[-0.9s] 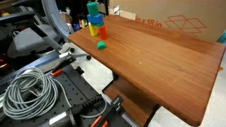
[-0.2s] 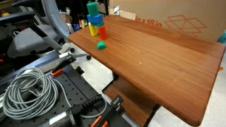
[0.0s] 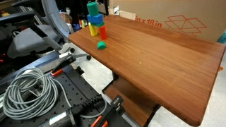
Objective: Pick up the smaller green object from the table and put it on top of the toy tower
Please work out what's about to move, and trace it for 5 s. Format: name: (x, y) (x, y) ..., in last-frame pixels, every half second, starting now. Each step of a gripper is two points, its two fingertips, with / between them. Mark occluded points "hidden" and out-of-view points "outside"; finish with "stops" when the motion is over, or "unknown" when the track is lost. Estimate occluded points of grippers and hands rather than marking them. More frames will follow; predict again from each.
gripper: outside outside (81, 40)/(70, 30) (95, 48)/(85, 37) (99, 44)/(90, 34) (103, 46)/(95, 35) (105, 48)/(97, 38) (106, 51)/(100, 41) (105, 49)/(102, 44) (105, 49)/(103, 46) (108, 53)/(106, 48)

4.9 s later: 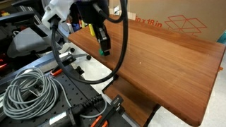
small green half-round block: (103, 52) (96, 33) (89, 15) (83, 0) hidden (88, 0) stops
gripper: (107, 55)/(105, 50) (108, 21)/(105, 17) outside outside outside (94, 1)/(89, 1) (92, 2)/(87, 2) outside outside outside outside

